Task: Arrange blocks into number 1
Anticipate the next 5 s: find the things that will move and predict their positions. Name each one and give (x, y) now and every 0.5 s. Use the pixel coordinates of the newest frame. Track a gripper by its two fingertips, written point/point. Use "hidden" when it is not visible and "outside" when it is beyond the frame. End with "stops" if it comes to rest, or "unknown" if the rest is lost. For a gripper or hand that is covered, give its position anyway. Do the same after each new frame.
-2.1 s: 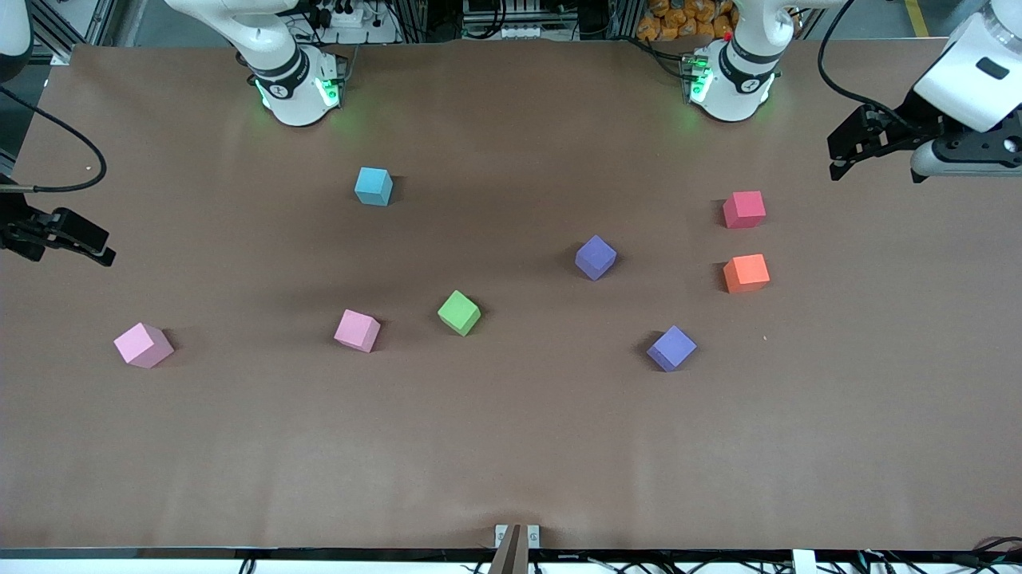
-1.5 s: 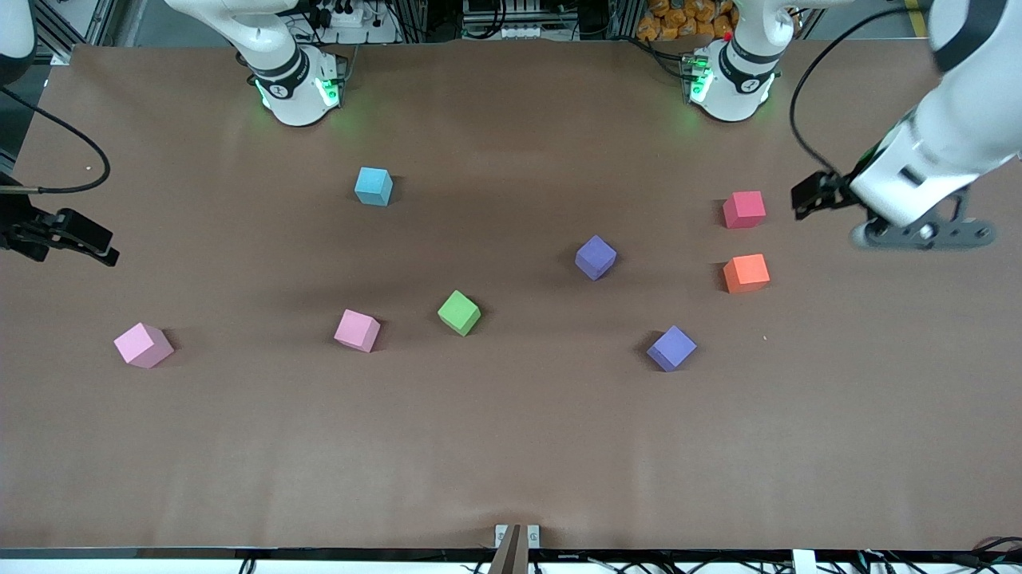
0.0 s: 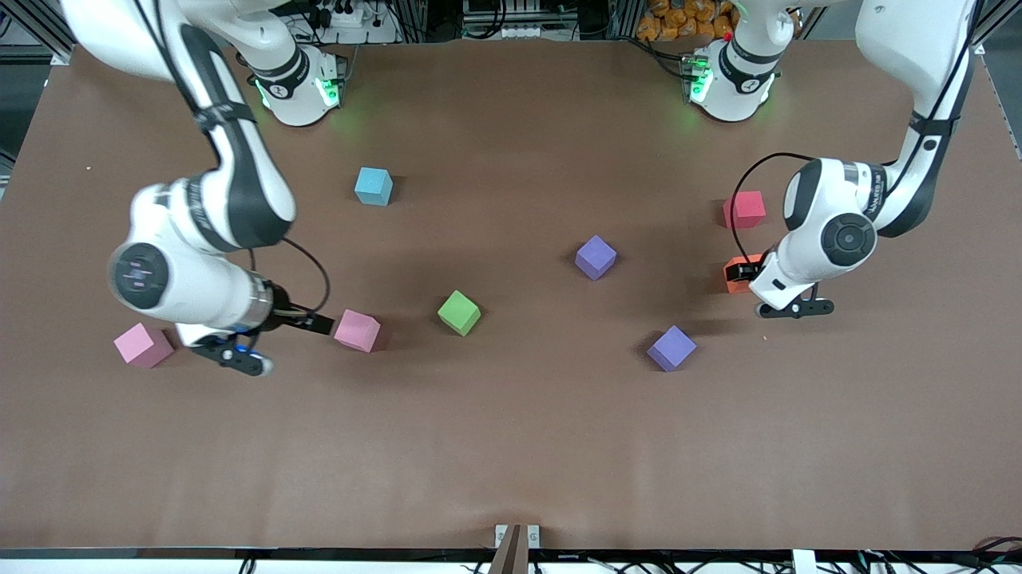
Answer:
orange block: (746, 273) (746, 273) (746, 273) (746, 273) hidden hidden (508, 193) (474, 186) (465, 179) (464, 174) (464, 170)
pink block: (358, 330) (358, 330) (358, 330) (358, 330) (358, 331) (358, 332) (345, 339) (321, 328) (317, 299) (323, 286) (333, 277)
robot's left gripper: (736, 279)/(780, 275) (729, 278)/(772, 273) (724, 276)/(765, 271) (734, 281)/(762, 277) (691, 259)/(721, 254) (585, 232)/(614, 225) (486, 194)/(513, 188) (458, 181)/(483, 175) (449, 173)/(474, 172) (447, 167)/(472, 167) (446, 164)/(477, 163)
robot's right gripper: (286, 310)/(328, 325) (314, 310)/(354, 326) (326, 313)/(364, 330) (337, 316)/(374, 333) (342, 317)/(374, 331) (348, 319)/(371, 329) (333, 326)/(360, 334) (309, 313)/(338, 319) (305, 283)/(334, 289) (316, 265)/(345, 269) (324, 260)/(354, 263)

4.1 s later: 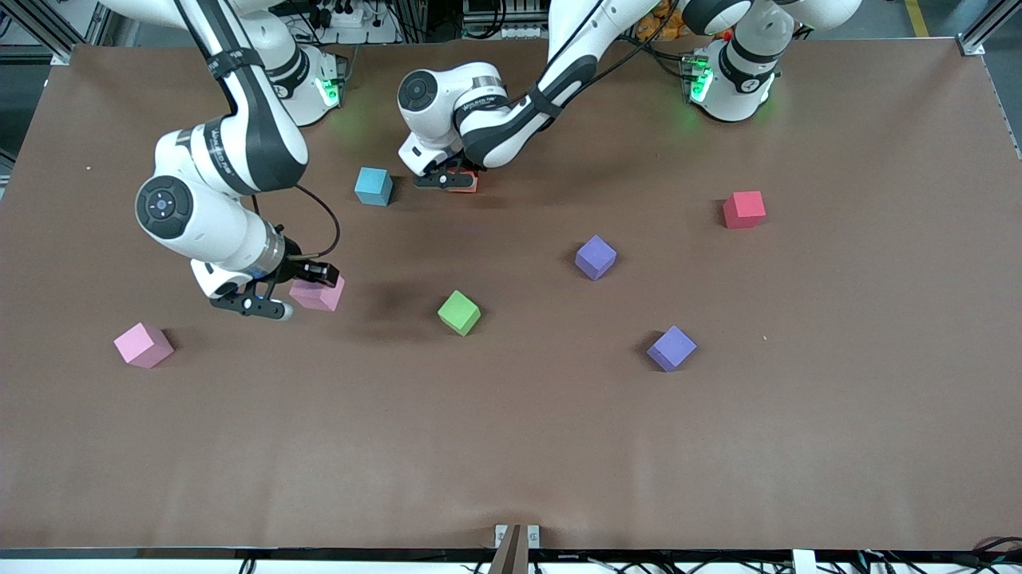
pink block: (316, 292) (326, 283) (336, 275) (352, 266) (413, 245) (454, 226) (459, 211) (461, 203) (465, 198) stops
purple block: (596, 257) (596, 257) (596, 257) (596, 257) hidden hidden (596, 257) (596, 258) (596, 259) (588, 260) (574, 260)
robot's left gripper: (449, 172)/(474, 172) (448, 164)/(473, 164) (442, 165)/(478, 163) (469, 202)/(509, 192) (552, 270)/(590, 247) (567, 277)/(601, 252) (575, 265)/(607, 239) (578, 272)/(608, 244) (579, 269)/(609, 242) (578, 269)/(606, 243) (587, 273)/(606, 256)
robot's right gripper: (306, 276)/(334, 281) (320, 263)/(349, 266) (325, 260)/(354, 263) (335, 253)/(365, 255) (395, 228)/(425, 229) (442, 216)/(468, 217) (446, 199)/(471, 200) (451, 185)/(476, 186) (451, 184)/(477, 185) (435, 186)/(475, 189) (363, 185)/(405, 189)

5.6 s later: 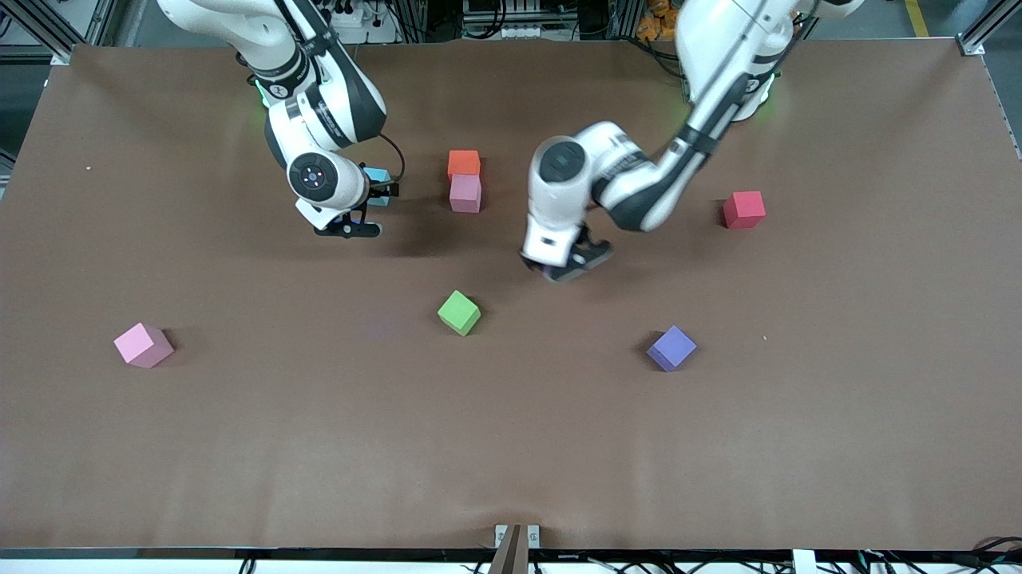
purple block: (557, 260) hidden hidden hidden hidden hidden (462, 213) stops
light blue block: (374, 187) (374, 187) (374, 187) (374, 187) (372, 187) (370, 191) (366, 198) (356, 212) (354, 225) (358, 238) (393, 247)
robot's left gripper: (540, 267)/(562, 255) (476, 237)/(499, 230) (461, 244)/(484, 237) (457, 236)/(480, 231) (453, 227)/(475, 223) (452, 223)/(474, 220) (450, 219)/(472, 215) (446, 220)/(477, 216) (441, 221)/(479, 215) (463, 257)/(503, 244) (562, 339)/(599, 310)
robot's right gripper: (346, 189)/(387, 191) (349, 195)/(389, 198) (353, 191)/(391, 193) (352, 189)/(390, 190) (356, 187)/(384, 187) (359, 187)/(382, 187) (355, 199)/(379, 199) (341, 214)/(365, 212) (342, 226)/(366, 224) (342, 240)/(366, 238) (385, 244)/(411, 242)

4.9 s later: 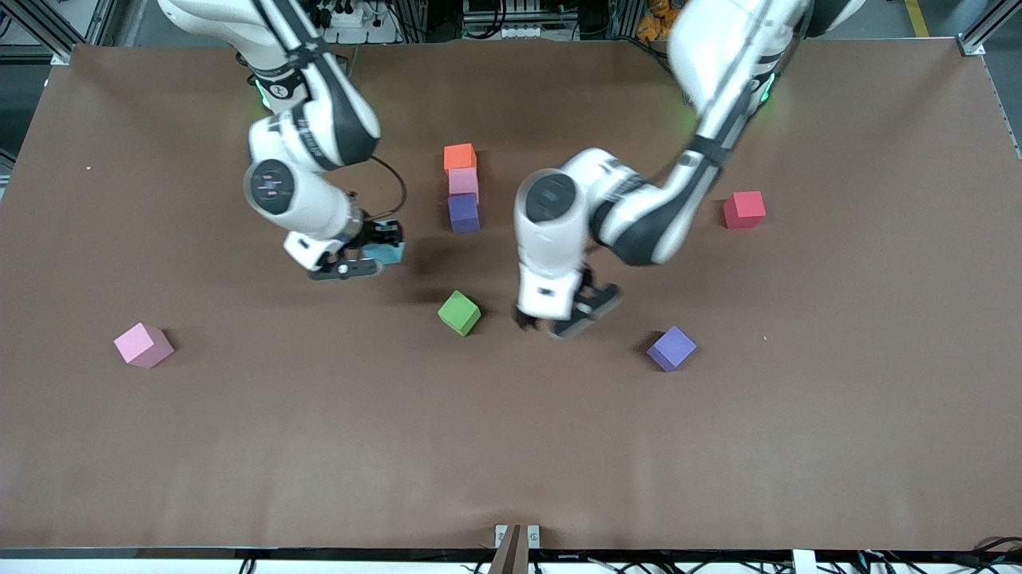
light blue block: (383, 247) (433, 249) (452, 247) (461, 246) (464, 244) stops
purple block: (671, 348) (671, 348) (671, 348) (671, 348) (671, 348) (671, 348) (671, 348) (671, 348) (671, 348) (661, 347) (596, 327)
robot's left gripper: (537, 327)/(575, 301) (601, 353)/(635, 321) (592, 348)/(627, 317) (594, 356)/(628, 325) (652, 369)/(684, 337) (653, 352)/(683, 323) (661, 354)/(690, 325) (658, 357)/(686, 328) (658, 357)/(685, 329) (655, 355)/(675, 337) (576, 325)/(601, 314)
robot's right gripper: (373, 245)/(398, 242) (421, 240)/(447, 238) (439, 239)/(464, 239) (448, 239)/(473, 239) (455, 238)/(480, 237) (449, 237)/(485, 236) (436, 237)/(475, 238) (373, 265)/(413, 270) (367, 286)/(406, 298) (370, 296)/(409, 310) (295, 323)/(337, 330)

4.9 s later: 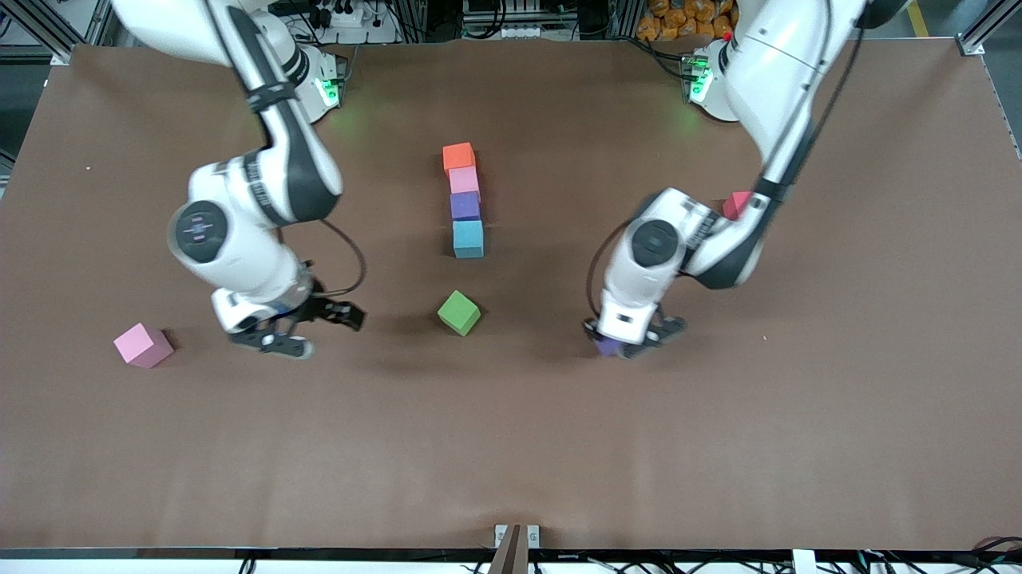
purple block: (613, 336) (532, 290) (501, 282) (486, 276) (478, 273) (473, 271) stops
robot's left gripper: (593, 335)/(618, 323) (513, 286)/(541, 279) (478, 274)/(506, 270) (469, 272)/(496, 268) (461, 267)/(487, 265) (457, 267)/(483, 265) (452, 263)/(479, 261) (445, 262)/(486, 259) (445, 269)/(488, 265) (499, 300)/(545, 286) (654, 361)/(702, 336)
robot's right gripper: (312, 319)/(354, 327) (234, 332)/(278, 331) (159, 331)/(212, 327) (96, 304)/(154, 302) (91, 296)/(150, 293) (96, 294)/(154, 295) (97, 294)/(154, 295) (101, 295)/(158, 295) stops

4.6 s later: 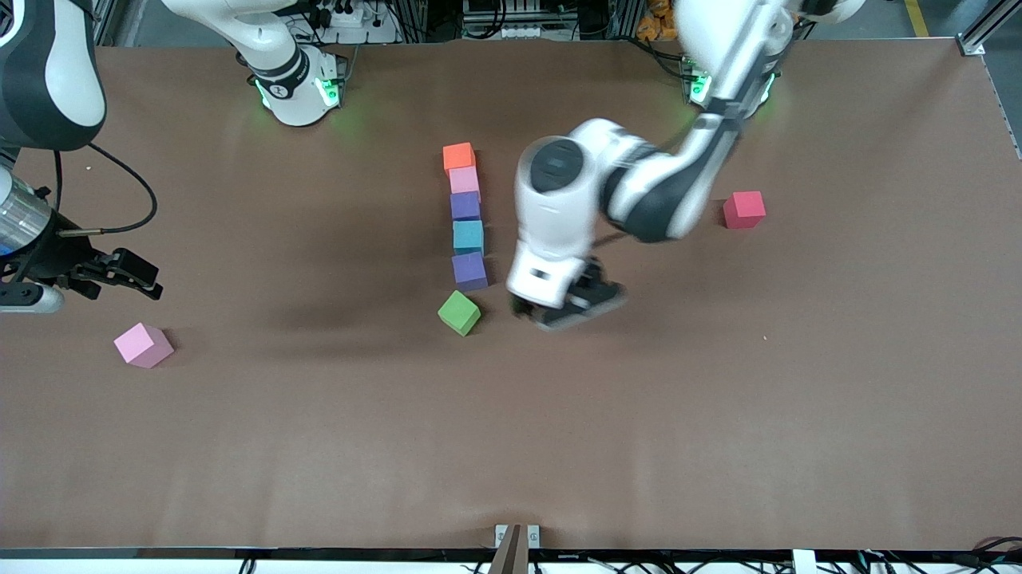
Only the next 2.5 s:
robot's left gripper: (529, 317)/(576, 299) (682, 361)/(731, 335) (749, 328)/(800, 305) (789, 270)/(846, 257) (841, 235)/(908, 232) (864, 196)/(937, 195)
robot's right gripper: (101, 295)/(158, 295) (106, 294)/(163, 294) (103, 290)/(161, 291) (76, 263)/(136, 263) (56, 247)/(120, 247) (56, 250)/(120, 250)

